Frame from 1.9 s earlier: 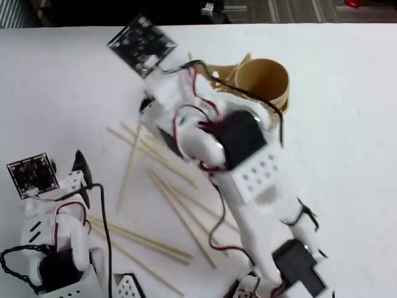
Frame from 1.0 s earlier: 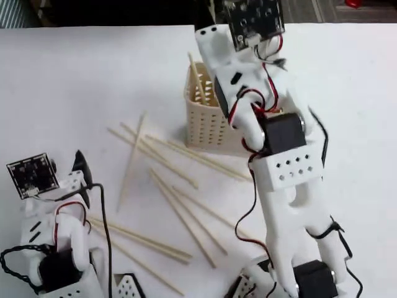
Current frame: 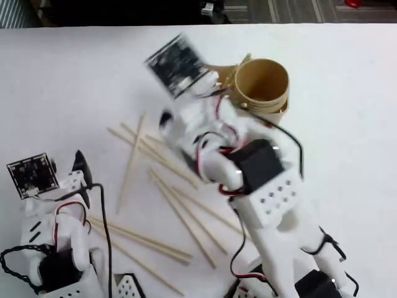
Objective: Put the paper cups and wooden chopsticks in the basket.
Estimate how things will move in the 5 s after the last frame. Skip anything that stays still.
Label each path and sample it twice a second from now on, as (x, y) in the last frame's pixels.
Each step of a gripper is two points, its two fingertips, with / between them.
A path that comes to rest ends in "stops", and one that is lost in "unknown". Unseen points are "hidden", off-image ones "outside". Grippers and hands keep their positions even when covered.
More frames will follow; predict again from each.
wooden chopstick: (183, 220) (183, 220) (183, 220) (183, 205) (182, 159) (182, 114) (188, 42) (198, 31) hidden hidden hidden
left gripper: (52, 160)/(79, 150) (52, 160)/(79, 150) (52, 160)/(79, 150) (52, 159)/(79, 150) (52, 159)/(79, 149) (53, 159)/(79, 149) (53, 159)/(79, 149) (53, 159)/(79, 149) (53, 159)/(79, 149) (71, 152)/(99, 146) (92, 144)/(119, 143)
right gripper: (165, 112)/(189, 102) (157, 173)/(176, 160) (155, 194)/(170, 181) (156, 184)/(169, 173) (161, 141)/(172, 133) (165, 98)/(174, 93) (176, 34)/(185, 32) (186, 20)/(195, 18) (203, 87)/(217, 83) (208, 116)/(220, 113) (211, 142)/(222, 139)

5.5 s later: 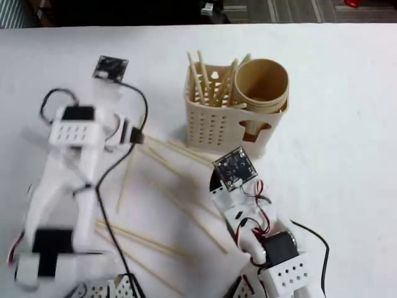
wooden chopstick: (150, 156) (147, 158) (143, 160) (141, 161) (141, 161) (126, 168) (116, 136) (140, 90) (172, 43) (203, 43) (220, 83)
wooden chopstick: (131, 163) (128, 164) (126, 166) (124, 167) (123, 168) (121, 167) (117, 163) hidden hidden hidden hidden
wooden chopstick: (186, 212) (186, 212) (186, 212) (186, 212) (186, 212) (176, 221) (174, 224) stops
wooden chopstick: (220, 219) (219, 222) (218, 225) (217, 227) (217, 227) (202, 262) (193, 278) stops
left gripper: (113, 135)/(141, 139) (115, 139)/(140, 142) (118, 143)/(138, 146) (119, 150)/(140, 152) (120, 161)/(148, 162) (121, 159)/(130, 158) (116, 125)/(122, 125) (139, 81)/(146, 81) (169, 36)/(178, 36) (192, 20)/(211, 24) (161, 50)/(196, 56)

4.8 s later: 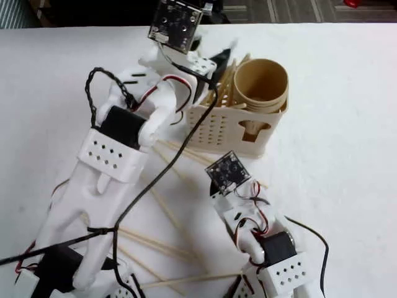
wooden chopstick: hidden (115, 161) (115, 161) (115, 161) (115, 161) hidden hidden (127, 115) hidden (221, 43) (231, 77)
left gripper: (200, 37)/(232, 47) (102, 70)/(143, 70) (107, 122)/(135, 125) (111, 126)/(137, 129) (115, 131)/(138, 133) (115, 132)/(126, 133) (112, 119)/(117, 119) (129, 62)/(136, 62) (194, 12)/(202, 12) (223, 9)/(231, 6) (174, 16)/(208, 19)

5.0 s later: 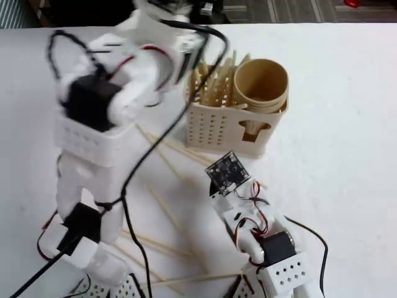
wooden chopstick: (174, 225) (174, 225) (174, 225) (174, 225) (174, 225) (174, 225) (174, 224) (174, 223) hidden hidden (193, 207)
wooden chopstick: (138, 237) (138, 237) (138, 237) (138, 237) (138, 237) (138, 237) (138, 237) (144, 230) (160, 210) (173, 184) (174, 134)
wooden chopstick: (136, 240) (136, 240) (136, 240) (136, 240) (136, 240) (136, 240) (136, 240) (142, 232) (158, 213) (170, 187) (170, 135)
left gripper: (174, 16)/(208, 19) (96, 49)/(126, 49) (54, 97)/(78, 95) (38, 140)/(54, 136) (30, 152)/(41, 148) stops
right gripper: (214, 176)/(221, 173) (213, 179)/(220, 174) (203, 191)/(212, 180) (181, 217)/(192, 198) (159, 246)/(167, 225) (151, 255)/(159, 235) (153, 252)/(159, 239) (161, 242)/(164, 236) (170, 219)/(174, 213) (179, 195)/(184, 189) (191, 163)/(197, 157)

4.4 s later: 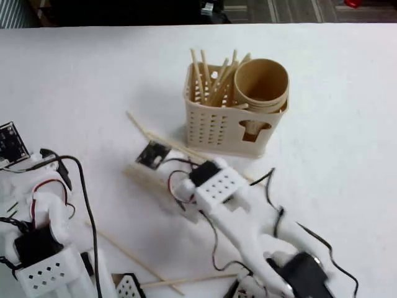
beige perforated basket: (234, 112) (234, 112) (234, 112) (234, 112) (235, 112) (236, 113) (240, 112) stops
stack of brown paper cups: (261, 93) (261, 93) (261, 93) (261, 93) (261, 94) (263, 95) (266, 91) stops
wooden chopstick: (207, 76) (207, 76) (207, 76) (207, 76) (207, 77) (211, 79) (215, 78) (218, 79) (218, 81) hidden hidden
wooden chopstick: (216, 82) (216, 82) (216, 82) (216, 82) (217, 83) (219, 85) (223, 82) (226, 83) (227, 86) hidden hidden
wooden chopstick: (231, 77) (231, 77) (231, 77) (231, 77) (229, 77) (220, 79) (221, 78) (222, 79) (222, 81) hidden hidden
wooden chopstick: (173, 194) (174, 144) (179, 84) (194, 47) (203, 42) (198, 52) (207, 61) (212, 68) (212, 70) stops
wooden chopstick: (170, 197) (170, 146) (176, 85) (191, 49) (199, 44) (185, 59) (197, 73) (204, 83) (203, 84) stops
wooden chopstick: (198, 78) (198, 78) (198, 78) (198, 78) (199, 78) (200, 82) (200, 91) (199, 96) stops
right gripper: (177, 201)/(181, 195) (188, 169)/(194, 164) (197, 122)/(205, 118) (201, 78)/(210, 75) (203, 65)/(212, 63) (201, 85)/(212, 82) (207, 90)/(221, 86) (215, 92)/(231, 86) (216, 84)/(235, 78) (208, 49)/(231, 45) (202, 27)/(223, 23)

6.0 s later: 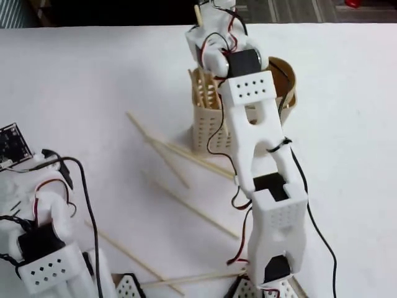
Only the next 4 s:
beige perforated basket: (241, 110) (227, 99) (215, 90) (211, 88) (208, 85) (207, 80) (207, 85) (208, 97) (210, 110)
stack of brown paper cups: (267, 90) (253, 79) (241, 69) (237, 65) (233, 60) (232, 56) (235, 72) (241, 102) (247, 132)
wooden chopstick: hidden hidden hidden hidden (193, 76) (191, 70) (197, 93) (209, 135) (220, 176)
wooden chopstick: hidden hidden hidden hidden (188, 76) (186, 70) (192, 93) (204, 135) (216, 177)
wooden chopstick: hidden hidden (187, 67) (183, 69) (179, 67) (178, 61) (189, 86) (209, 131) (228, 177)
wooden chopstick: (212, 70) (204, 65) (197, 60) (193, 55) (191, 51) (191, 48) (200, 82) (215, 142) (230, 202)
wooden chopstick: (203, 84) (189, 76) (176, 70) (172, 72) (169, 71) (167, 65) (178, 93) (197, 145) (215, 197)
wooden chopstick: (198, 92) (186, 92) (176, 91) (174, 89) (172, 84) (170, 78) (180, 103) (197, 147) (215, 192)
right gripper: (196, 19)/(205, 16) (191, 17)/(200, 14) (185, 15)/(194, 12) (177, 17)/(185, 13) (173, 15)/(182, 11) (175, 11)/(184, 7) (184, 10)/(195, 6) (198, 12)/(212, 7) (212, 14)/(228, 9)

